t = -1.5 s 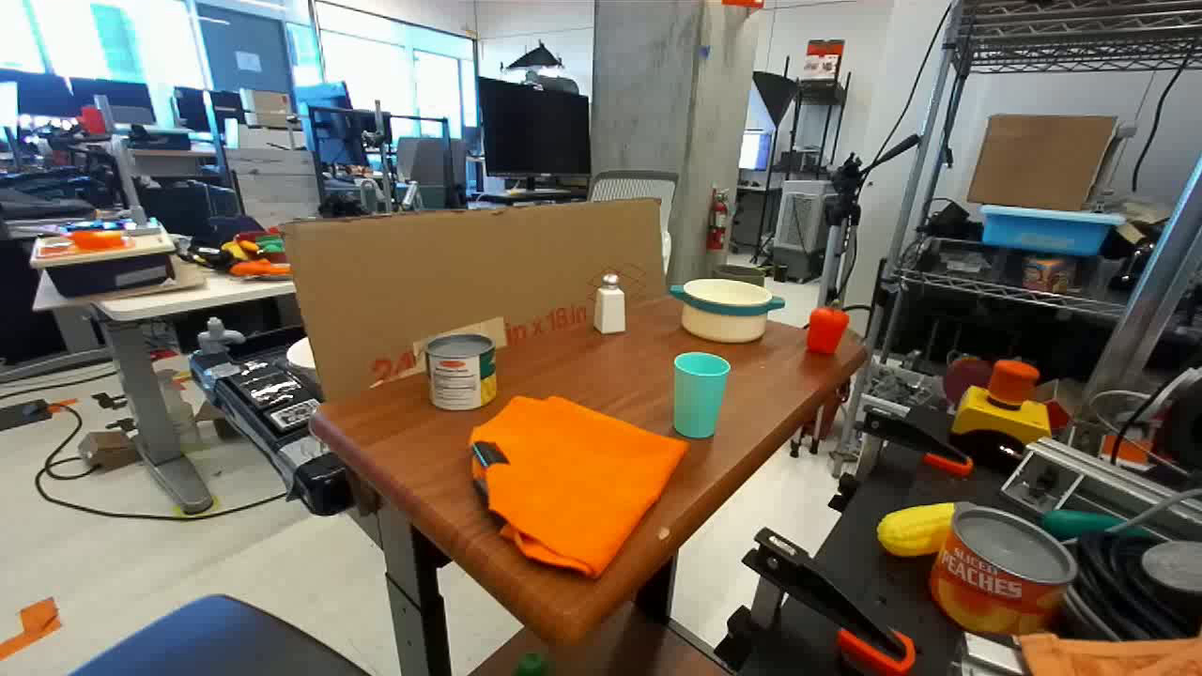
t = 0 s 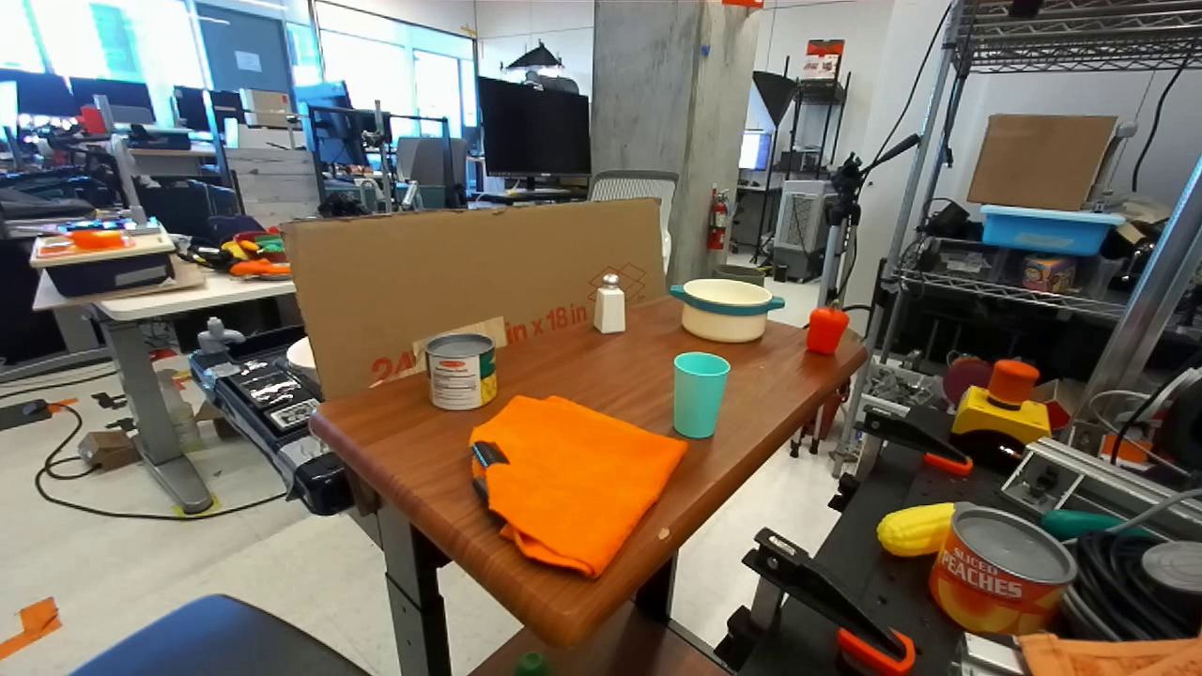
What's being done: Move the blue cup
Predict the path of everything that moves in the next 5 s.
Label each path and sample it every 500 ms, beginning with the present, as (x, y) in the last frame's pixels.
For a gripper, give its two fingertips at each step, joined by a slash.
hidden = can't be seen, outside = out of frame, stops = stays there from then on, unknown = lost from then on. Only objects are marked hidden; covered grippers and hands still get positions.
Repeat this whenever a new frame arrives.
teal plastic cup: (699, 394) (699, 394) (699, 394) (699, 394) (699, 394) (699, 393) (707, 376) (716, 361) (726, 346) stops
gripper: (1022, 19)/outside (919, 90)/(888, 83) (864, 193)/(825, 212) (804, 277)/(749, 312) (763, 334)/(700, 375) (734, 369)/(682, 407) (725, 376)/(694, 399) (750, 302)/(718, 318) (766, 321)/(732, 331) (742, 344)/(707, 352) (751, 339)/(692, 350)

